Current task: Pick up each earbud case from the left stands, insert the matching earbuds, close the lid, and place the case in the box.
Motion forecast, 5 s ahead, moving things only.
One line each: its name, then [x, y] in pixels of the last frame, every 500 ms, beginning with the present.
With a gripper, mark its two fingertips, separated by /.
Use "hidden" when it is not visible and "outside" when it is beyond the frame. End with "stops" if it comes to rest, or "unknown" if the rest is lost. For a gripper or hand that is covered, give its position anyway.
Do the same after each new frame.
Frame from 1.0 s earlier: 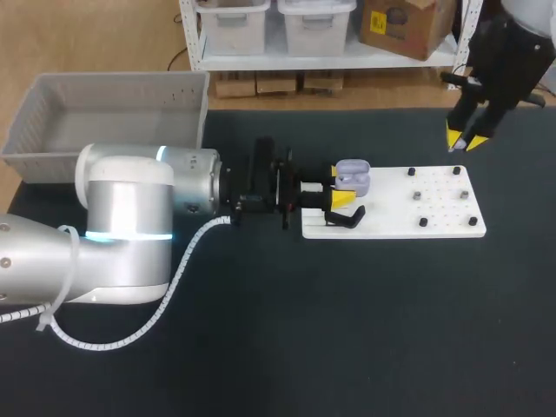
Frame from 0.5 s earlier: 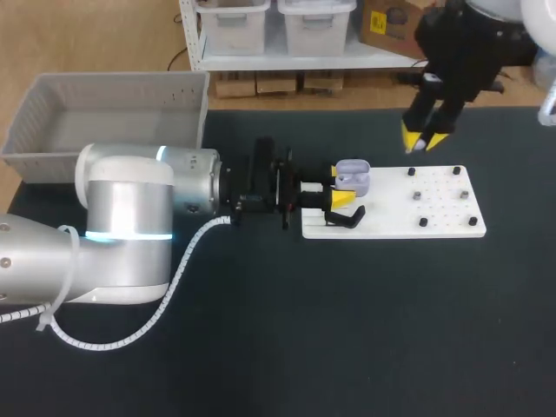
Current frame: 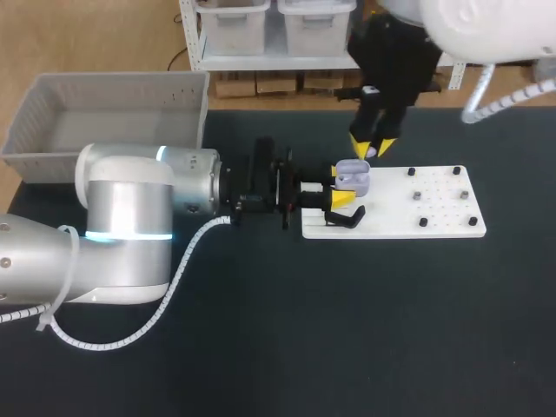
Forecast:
purple earbud: [370, 154] [358, 162] [346, 171] [347, 172] [347, 174] [347, 176] [346, 178] [346, 179] [346, 179] [346, 179] hidden
robot's right gripper: [363, 156]/[373, 154] [344, 165]/[354, 161] [339, 172]/[349, 169] [340, 174]/[350, 170] [341, 174]/[352, 171] [341, 175]/[351, 172] [340, 177]/[353, 173] [336, 144]/[391, 135] [364, 138]/[422, 140] [363, 158]/[419, 158] [361, 166]/[419, 165]

